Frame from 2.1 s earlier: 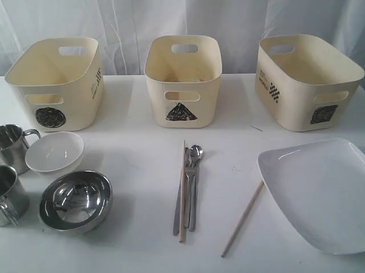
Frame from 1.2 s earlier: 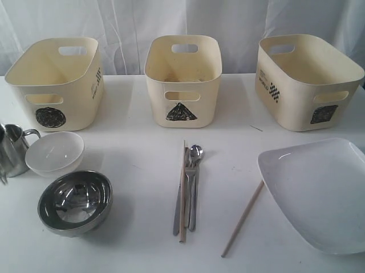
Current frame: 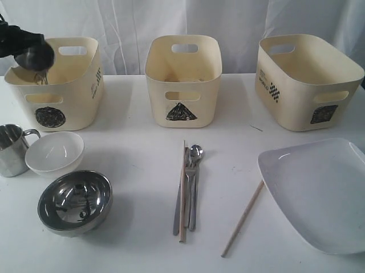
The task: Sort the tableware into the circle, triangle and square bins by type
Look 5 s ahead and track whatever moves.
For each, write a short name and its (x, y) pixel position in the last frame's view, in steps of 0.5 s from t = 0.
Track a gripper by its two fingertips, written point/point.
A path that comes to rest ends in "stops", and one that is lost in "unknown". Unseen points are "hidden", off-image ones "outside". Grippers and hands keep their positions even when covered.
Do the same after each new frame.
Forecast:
steel mug: (34, 59) (49, 80) (54, 86) (55, 89) (55, 89) (55, 89) (55, 89) (55, 89) (52, 94) (50, 97) (50, 97)
steel mug: (14, 150) (14, 150) (14, 150) (14, 150) (14, 150) (14, 150) hidden hidden (56, 72) (67, 81) (67, 81)
white bowl: (55, 154) (55, 154) (55, 154) (55, 154) (55, 154) (58, 155) (68, 156) stops
robot's left gripper: (27, 0)/outside outside outside outside/(20, 115) outside outside/(12, 115) outside outside (27, 0)/outside outside outside

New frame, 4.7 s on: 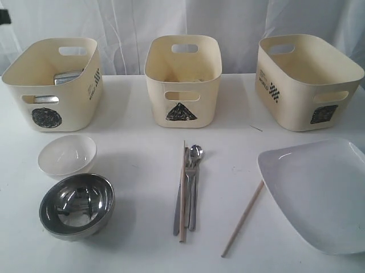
white bowl: (67, 157) (67, 157) (67, 157) (62, 157) (56, 156) hidden (44, 35) (59, 57) (70, 56) stops
steel bowl: (77, 206) (77, 206) (77, 206) (77, 206) (77, 206) (77, 206) (77, 206) (77, 206) (77, 206) (77, 206) (56, 137)
robot's left gripper: (19, 6)/(21, 5) outside outside/(19, 81) (34, 132)/(62, 119) (32, 111)/(36, 109) outside outside outside (40, 141)/(65, 137) (43, 162)/(74, 158) (62, 186)/(71, 185)

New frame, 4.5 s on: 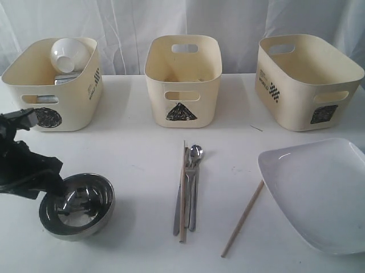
steel bowl: (77, 206) (56, 137) (35, 67) (23, 15) (47, 69) (58, 67) (55, 66) stops
robot's left gripper: (43, 162)/(74, 158) (62, 186)/(71, 185) (48, 90)/(57, 88) outside outside outside outside outside outside outside outside

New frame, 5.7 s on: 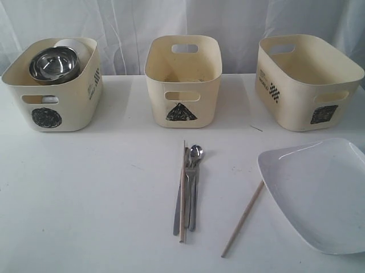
wooden chopstick: (183, 192) (183, 192) (183, 192) (183, 192) (183, 192) (183, 192) (183, 192) (182, 192) (178, 192) (173, 189) (144, 52)
robot's right gripper: outside (265, 63)/(265, 63) (250, 123)/(250, 123) (176, 73)/(176, 73) (328, 137)/(328, 137) (222, 217)/(222, 217) (159, 168)/(182, 166) (163, 198)/(183, 195) (168, 202)/(188, 199) (173, 200)/(177, 199) (144, 63)/(148, 63)

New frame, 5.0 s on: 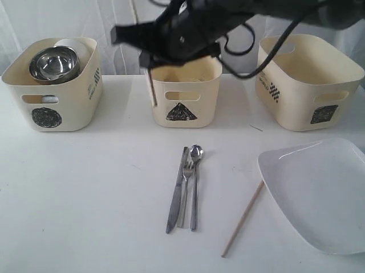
wooden chopstick: (144, 52) (184, 13) (183, 33) (175, 49) (171, 51) (177, 78) (179, 86) stops
steel spoon: (195, 185) (195, 185) (195, 185) (195, 185) (195, 185) (195, 185) (195, 185) (195, 185) (196, 185) (200, 184) (179, 117)
robot's right gripper: (144, 63)/(148, 63) (177, 28)/(181, 29) (182, 54)/(185, 54) (173, 57)/(176, 57) (169, 57)/(174, 57) (183, 79)/(184, 79) (181, 181)/(188, 180) (186, 170)/(205, 170) (189, 185)/(207, 183) (195, 179)/(198, 179) (176, 118)/(179, 118)

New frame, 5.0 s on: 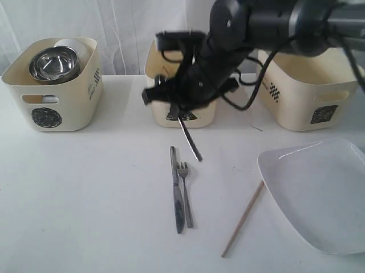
steel spoon: (179, 117) (182, 61) hidden hidden hidden hidden hidden hidden hidden hidden hidden
steel fork: (186, 193) (186, 193) (186, 193) (186, 193) (186, 193) (188, 191) (183, 147) (171, 67) (173, 23) (181, 48) (188, 33)
steel table knife: (177, 191) (177, 191) (177, 191) (177, 191) (177, 191) (174, 190) (169, 188) stops
robot's right gripper: (176, 118)/(179, 118) (177, 23)/(180, 24) (177, 40)/(186, 41) (174, 111)/(174, 111) (171, 189)/(191, 182) (177, 181)/(200, 173) (178, 172)/(190, 167) (175, 35)/(189, 34) outside/(187, 1) (179, 33)/(192, 33) (182, 16)/(195, 12)

